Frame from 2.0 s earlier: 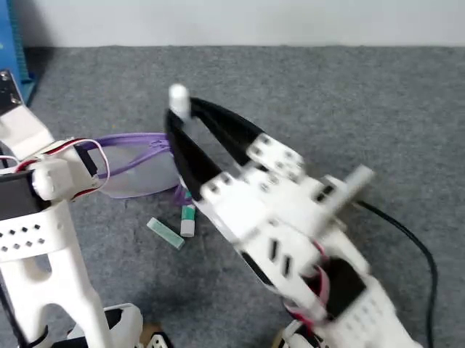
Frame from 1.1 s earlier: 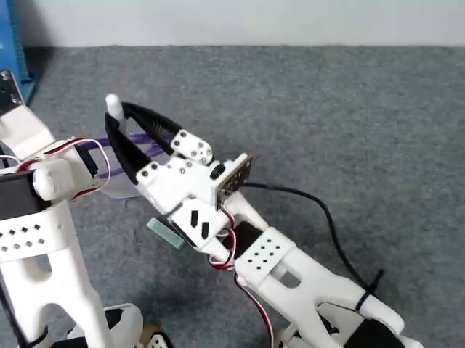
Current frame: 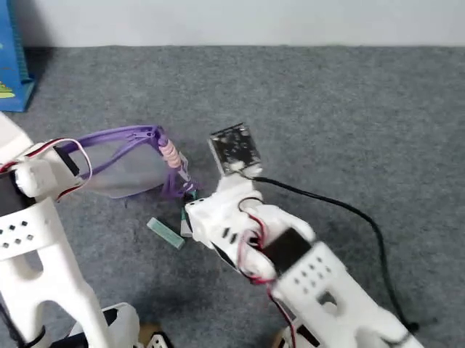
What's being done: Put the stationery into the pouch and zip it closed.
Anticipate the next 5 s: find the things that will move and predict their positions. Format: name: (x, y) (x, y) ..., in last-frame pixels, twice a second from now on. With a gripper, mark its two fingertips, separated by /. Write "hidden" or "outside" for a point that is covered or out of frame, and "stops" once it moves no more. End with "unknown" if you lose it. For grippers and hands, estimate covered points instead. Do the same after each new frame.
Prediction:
purple mesh zipper pouch: (118, 162) (118, 162) (118, 162) (116, 161) (117, 162) (118, 162) (118, 162) (126, 165) stops
green and white glue stick: (188, 213) (188, 213) (185, 210) (188, 213) (204, 219) (218, 217) (212, 197) (165, 194) (132, 162) (112, 151) (108, 146)
left gripper: (67, 161)/(74, 162) (66, 161)/(73, 162) (65, 161)/(73, 162) (65, 161)/(73, 162) (65, 161)/(73, 162) (65, 161)/(73, 162) (65, 161)/(73, 162) (79, 162)/(86, 164) stops
right gripper: (187, 209)/(214, 194) (182, 216)/(206, 206) (179, 215)/(203, 209) (180, 215)/(197, 211) (196, 216)/(211, 212) (209, 213)/(225, 209) (198, 196)/(219, 186) (150, 194)/(170, 173) (118, 169)/(138, 145) (99, 157)/(116, 136) (91, 148)/(109, 126)

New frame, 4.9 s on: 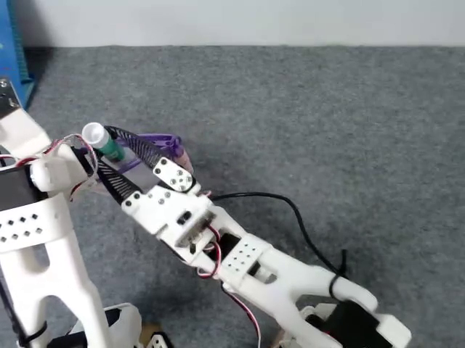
purple mesh zipper pouch: (129, 165) (130, 167) (129, 167) (101, 170) stops
green and white glue stick: (103, 142) (125, 159) hidden hidden hidden hidden hidden hidden hidden hidden hidden
pale green eraser: hidden hidden (166, 233) (166, 233) (166, 233) (166, 232) (186, 237) (237, 241) (258, 248) (262, 252) (258, 252)
left gripper: (81, 162)/(89, 163) (83, 165)/(90, 166) (85, 165)/(92, 166) (52, 163)/(60, 165) stops
right gripper: (90, 147)/(106, 128) (94, 154)/(120, 118) (129, 155)/(158, 124) (179, 217)/(205, 202) (168, 235)/(189, 220) (163, 239)/(177, 228) (182, 244)/(193, 234) (233, 248)/(245, 239) (252, 252)/(265, 244) (255, 255)/(269, 246) (251, 254)/(265, 245)

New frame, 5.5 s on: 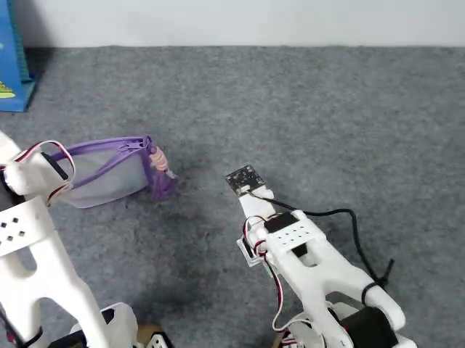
purple mesh zipper pouch: (103, 171) (103, 171) (111, 170) (138, 166) (140, 175) (141, 179) stops
pale green eraser: (254, 252) (227, 227) (190, 200) (155, 166) (140, 149) (138, 161) (137, 169) (136, 175) (139, 180) (142, 184) (144, 186)
left gripper: (55, 167)/(62, 168) (55, 167)/(62, 168) (64, 166)/(71, 167) (91, 163)/(99, 165) (94, 174)/(101, 175) (94, 175)/(102, 177) (95, 178)/(102, 179) stops
right gripper: (247, 253)/(261, 244) (214, 227)/(230, 216) (170, 199)/(189, 184) (134, 161)/(153, 145) (122, 145)/(138, 129) (121, 158)/(136, 142) (121, 168)/(136, 150) (121, 176)/(136, 156) (147, 181)/(166, 161) (179, 185)/(203, 166) (191, 182)/(215, 165)

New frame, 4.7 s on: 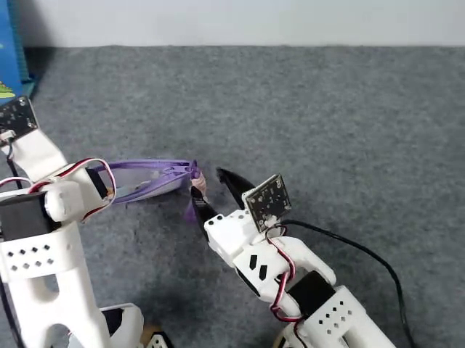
purple mesh zipper pouch: (142, 180) (142, 179) (142, 179) (142, 179) (142, 180) (142, 179) (158, 179) (198, 181) (226, 183) (236, 185) (244, 186)
green and white glue stick: hidden hidden hidden hidden hidden hidden hidden (173, 183) hidden hidden (201, 182)
pale green eraser: (144, 186) (144, 186) (144, 186) (144, 186) (144, 186) (144, 186) (144, 186) hidden hidden hidden (222, 199)
left gripper: (96, 181)/(103, 183) (96, 181)/(103, 183) (96, 181)/(103, 183) (96, 181)/(103, 183) (96, 181)/(103, 183) (96, 181)/(103, 183) (122, 171)/(129, 173) (193, 160)/(200, 163) (217, 168)/(242, 182) (159, 171)/(227, 210) (133, 192)/(217, 244)
right gripper: (193, 186)/(217, 168) (190, 179)/(214, 162) (196, 181)/(214, 168) (198, 185)/(212, 173) (187, 182)/(205, 167) (189, 179)/(204, 168) (192, 203)/(208, 193) (205, 245)/(220, 233) (218, 253)/(233, 241) (231, 236)/(248, 225) (241, 224)/(259, 214)

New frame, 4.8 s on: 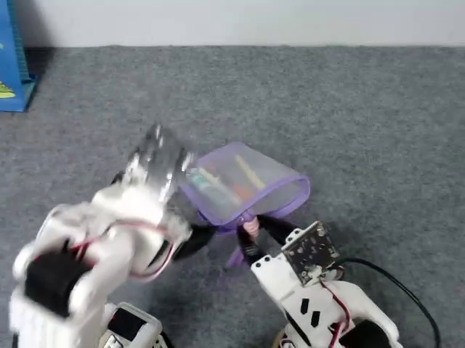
purple mesh zipper pouch: (243, 186) (245, 185) (245, 185) (245, 185) (246, 184) (247, 181) (243, 181) (237, 181) (234, 181) (237, 201) (239, 214)
white pen: (219, 186) (222, 186) (222, 186) (222, 185) (223, 185) (225, 184) (223, 185) (217, 186) (214, 186) (216, 196) (219, 204)
pale green eraser: (220, 199) (223, 198) (223, 198) (223, 198) (224, 197) (227, 196) (225, 199) (216, 201) (213, 201) (217, 219) (221, 231)
orange and grey marker: (230, 182) (232, 181) (232, 181) (232, 181) (233, 180) (234, 179) (232, 180) (226, 181) (223, 181) (225, 192) (227, 199)
beige pen: (250, 173) (250, 171) (249, 172) (249, 172) (249, 171) (249, 169) (246, 170) (240, 173) (238, 173) (240, 184) (243, 191)
left gripper: (124, 173)/(219, 228) (155, 213)/(222, 261) (208, 213)/(243, 256) (202, 200)/(238, 238) (220, 200)/(245, 226) (243, 206)/(251, 217) (239, 210)/(246, 220) (228, 215)/(235, 224) (225, 216)/(232, 225) (214, 213)/(238, 232) (185, 203)/(223, 224)
right gripper: (239, 226)/(257, 216) (243, 223)/(262, 212) (243, 223)/(262, 212) (243, 223)/(262, 212) (246, 221)/(265, 211) (258, 215)/(277, 206) (305, 183)/(324, 175) (344, 164)/(357, 162) (371, 169)/(385, 169) (347, 195)/(376, 191) (316, 221)/(365, 212)

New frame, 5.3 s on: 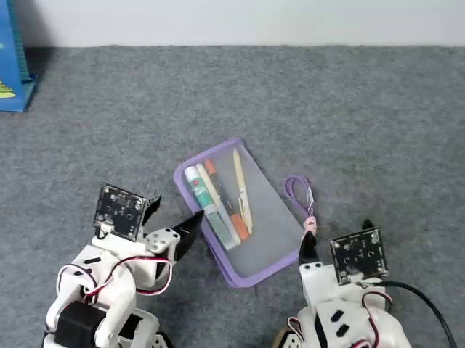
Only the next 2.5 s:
left gripper: (161, 196)/(204, 211) (135, 203)/(169, 209) (124, 216)/(142, 218) (126, 229)/(138, 233) stops
right gripper: (309, 231)/(367, 220) (317, 232)/(348, 225) (330, 241)/(341, 236) (335, 257)/(346, 254) stops

